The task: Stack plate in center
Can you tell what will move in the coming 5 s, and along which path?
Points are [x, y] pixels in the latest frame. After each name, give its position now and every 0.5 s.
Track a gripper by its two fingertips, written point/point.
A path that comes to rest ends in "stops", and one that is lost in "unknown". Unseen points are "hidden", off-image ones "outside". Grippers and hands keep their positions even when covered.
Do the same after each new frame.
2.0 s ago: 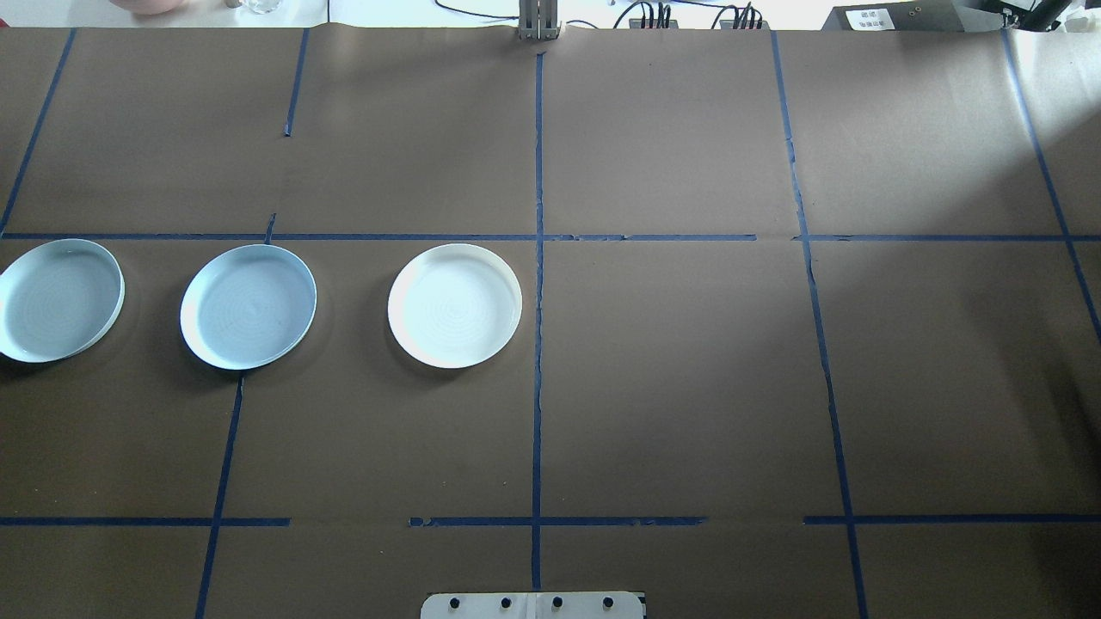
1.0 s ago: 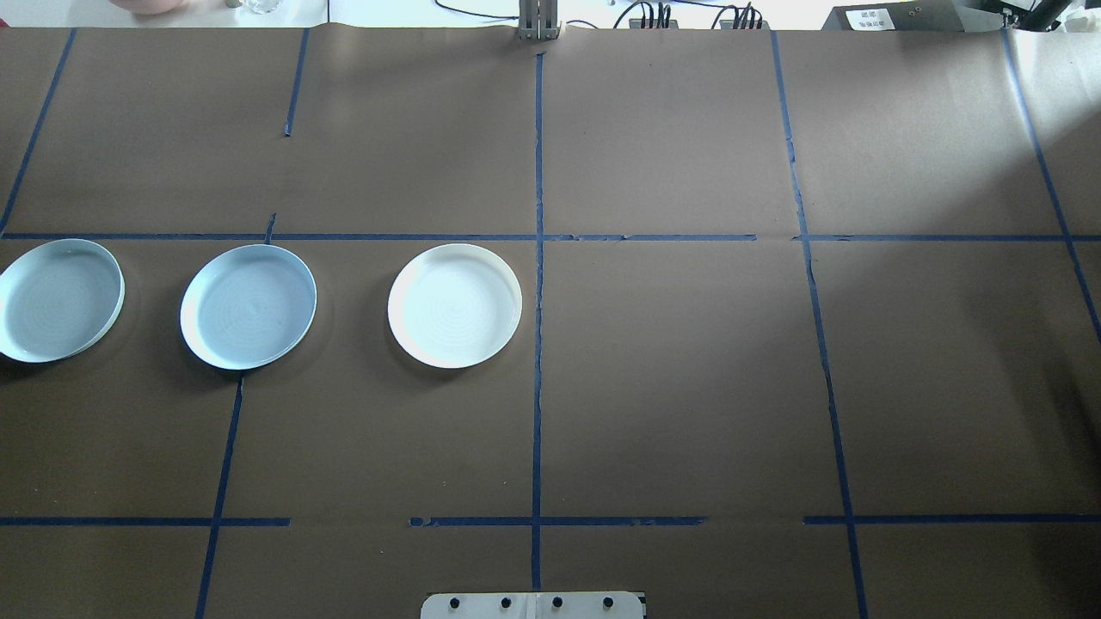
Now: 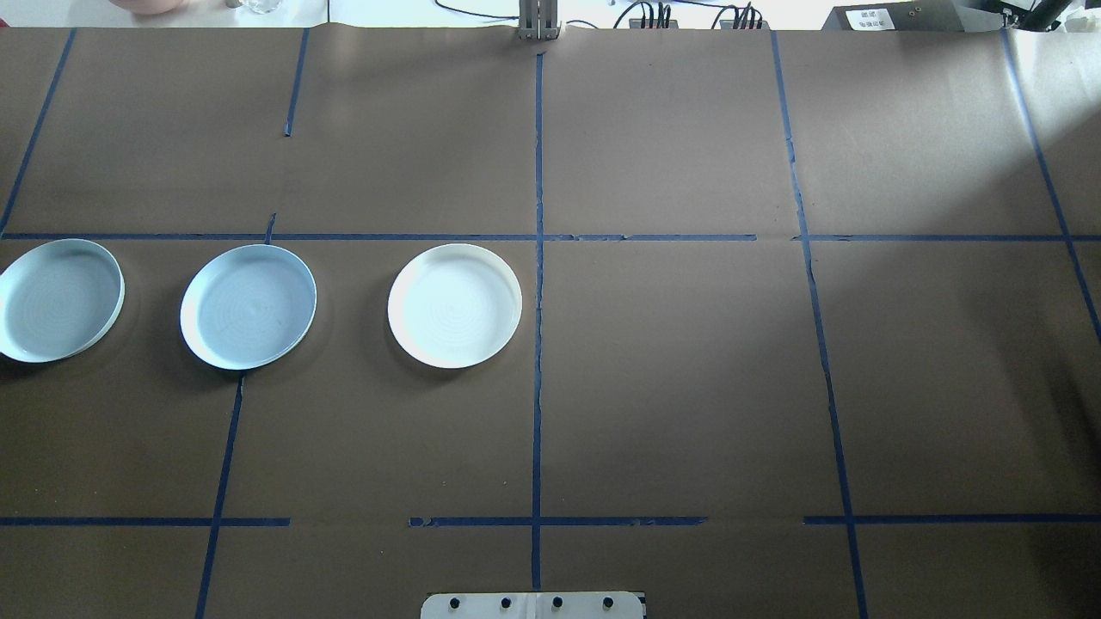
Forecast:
light blue plate: [58, 301] [58, 301] [58, 301] [58, 301] [59, 301] [61, 300] [77, 306] [97, 305] [116, 289] [178, 286] [225, 278]
robot gripper: outside [33, 279]/[5, 294] [33, 278]/[6, 294] [28, 284]/[3, 297] [22, 290]/[4, 299] [16, 293]/[6, 299] [27, 301]/[20, 306] [44, 300]/[37, 305] [62, 285]/[55, 291] [122, 285]/[115, 291] [166, 280]/[160, 285]

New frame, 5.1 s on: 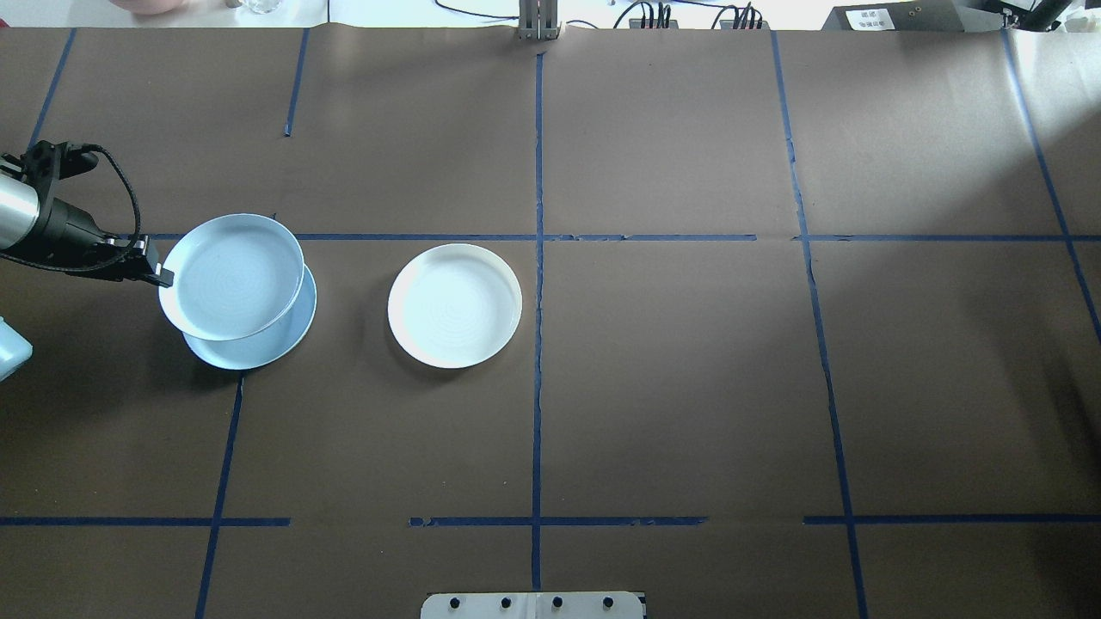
light blue plate: [232, 277] [244, 292] [244, 309] [243, 309] [241, 306] [238, 303] [242, 302] [251, 306] stops
robot gripper: [174, 279]/[167, 284] [186, 293]/[179, 298] [186, 309]/[179, 315] [184, 309]/[177, 315] [182, 306]/[175, 312] [181, 303]/[174, 308] [183, 300]/[173, 306] [189, 298]/[170, 308] [248, 262]/[222, 271] [337, 249]/[291, 262] [388, 278]/[335, 292]

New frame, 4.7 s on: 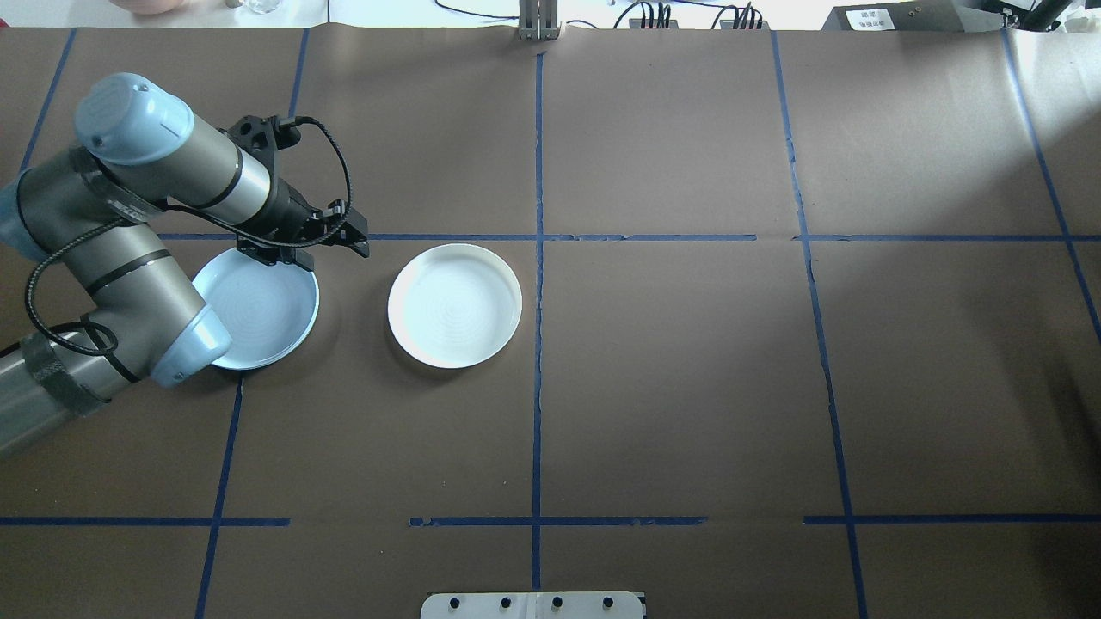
white plate: [454, 306] [454, 306] [454, 306] [454, 306] [455, 306] [462, 309] [421, 261] [338, 253] [264, 265] [227, 271] [226, 274]
robot gripper: [366, 249]/[313, 265] [398, 291]/[345, 305] [428, 332]/[377, 344] [428, 328]/[383, 339] [414, 325]/[391, 331] [407, 317]/[398, 322] [361, 270]/[354, 274] [275, 261]/[267, 265] [199, 270]/[192, 275] [161, 273]/[154, 278] [161, 276]/[154, 281]

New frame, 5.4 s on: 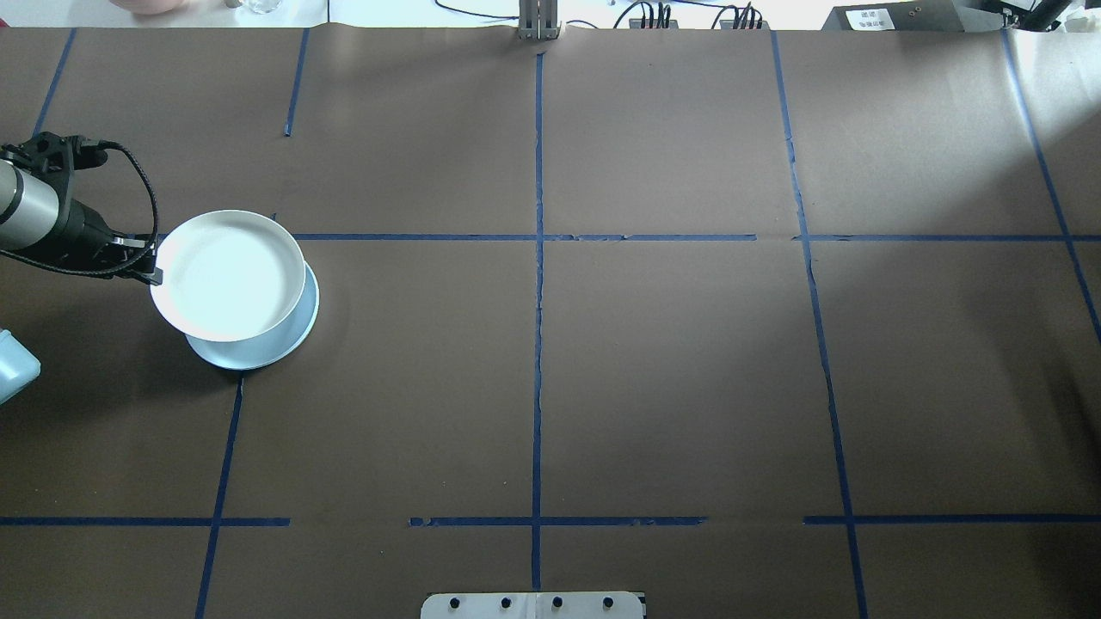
white plate: [229, 275] [231, 276] [234, 282] [236, 285] [240, 294] [246, 302] stops
robot gripper: [163, 277]/[157, 282] [166, 276]/[159, 281] [169, 284]/[162, 289] [170, 287]/[163, 292] [174, 286]/[163, 292] [179, 284]/[156, 292] [151, 267]/[118, 273] [36, 258]/[8, 263] outside outside outside

